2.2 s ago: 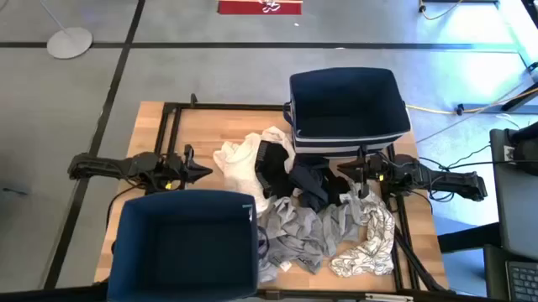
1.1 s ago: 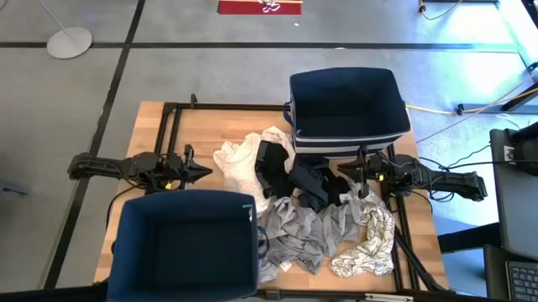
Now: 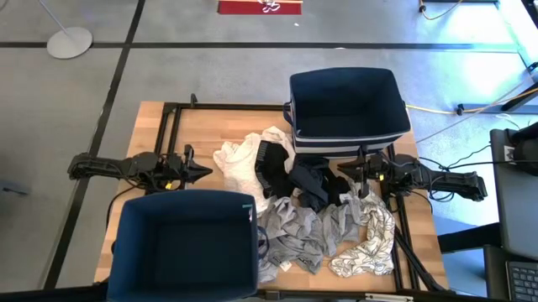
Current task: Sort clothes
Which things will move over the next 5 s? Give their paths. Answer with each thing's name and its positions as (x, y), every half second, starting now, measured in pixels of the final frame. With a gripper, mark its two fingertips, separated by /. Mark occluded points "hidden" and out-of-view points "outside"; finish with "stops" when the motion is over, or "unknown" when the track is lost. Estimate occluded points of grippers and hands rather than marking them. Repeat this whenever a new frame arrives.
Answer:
navy garment: (310, 182) (310, 182) (310, 182) (310, 182) (310, 182) (310, 182) (310, 182) (310, 182) (310, 182) (309, 179) (312, 163)
robot's right gripper: (337, 168)/(337, 166) (339, 163)/(339, 161) (342, 157)/(342, 154) (324, 159)/(325, 157) (316, 179)/(316, 177) (313, 184)/(314, 178) (310, 192)/(314, 174) (303, 192)/(306, 174) (304, 184)/(304, 180) (303, 177)/(303, 177) (308, 153)/(308, 153)

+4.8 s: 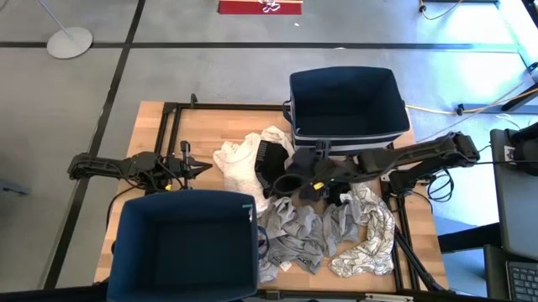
navy garment: (308, 174) (318, 147) (334, 108) (340, 105) (345, 111) (343, 116) (340, 120) (339, 122) stops
robot's right gripper: (304, 165)/(304, 165) (316, 133)/(316, 133) (341, 75)/(341, 74) (353, 59)/(353, 59) (333, 87)/(334, 87) (330, 101)/(331, 99) (335, 103)/(344, 91) (340, 111)/(351, 99) (344, 153)/(353, 141) (344, 178)/(355, 168) (330, 189)/(341, 181)

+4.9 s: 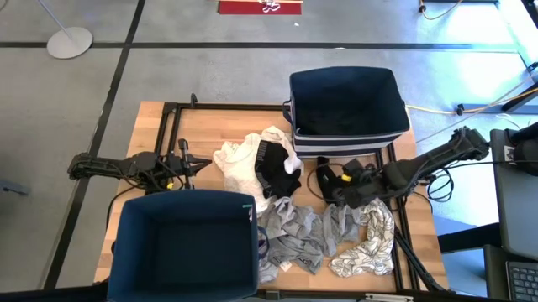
black sock: (332, 183) (332, 183) (332, 183) (330, 182) (323, 179) (320, 166) (327, 138) (334, 111) (338, 99) (337, 110) (336, 122)
robot's right gripper: (334, 188)/(345, 180) (327, 190)/(338, 181) (329, 189)/(335, 184) (330, 187)/(332, 186) (322, 185)/(323, 184) (318, 173)/(318, 172) (314, 153)/(315, 152) (326, 111)/(328, 110) (349, 84)/(350, 83) (352, 99)/(353, 97) (345, 108)/(353, 98)

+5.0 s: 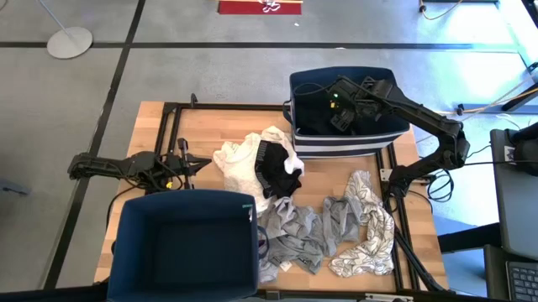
black underwear with lettered waistband: (276, 170) (276, 170) (276, 170) (276, 170) (276, 170) (276, 170) (276, 170) (276, 170) (275, 170) (279, 166) (291, 148)
robot's right gripper: (345, 108)/(353, 98) (338, 111)/(349, 99) (319, 135)/(328, 121) (304, 162)/(310, 145) (293, 171)/(298, 154) (283, 179)/(286, 164) (274, 168)/(278, 154) (273, 162)/(276, 155) (275, 158)/(275, 157) (283, 150)/(283, 150) (304, 126)/(304, 125)

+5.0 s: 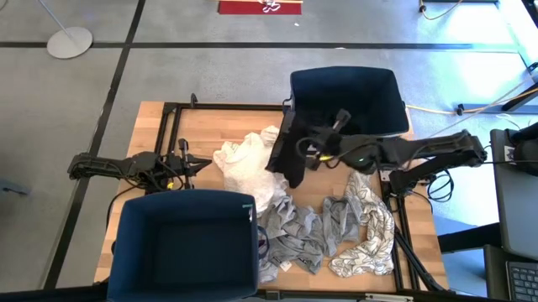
black underwear with lettered waistband: (291, 148) (319, 116) (342, 72) (345, 84) (342, 96) (334, 108) (333, 115) stops
robot's right gripper: (304, 126)/(304, 125) (328, 86)/(329, 85) (363, 38)/(364, 37) (365, 55)/(366, 55) (348, 79)/(349, 78) (332, 106)/(341, 99) (331, 113)/(341, 104) (324, 157)/(329, 143) (311, 200)/(313, 185) (304, 216)/(304, 201) (302, 226)/(302, 213)

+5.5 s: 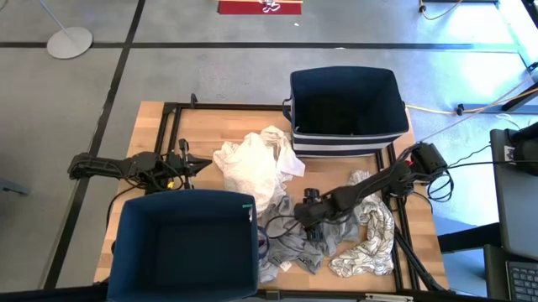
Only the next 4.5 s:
gray shirt: (308, 232) (308, 232) (307, 231) (304, 216) (292, 200) (285, 183) (278, 171) (259, 171) (247, 187) (242, 204)
robot's right gripper: (302, 225)/(301, 212) (301, 218)/(301, 216) (301, 213)/(301, 213) (302, 196)/(302, 196) (301, 177)/(301, 176) (305, 158)/(306, 156) (298, 136)/(298, 135) (270, 143)/(271, 141) (246, 163)/(246, 161) (229, 191)/(229, 190)

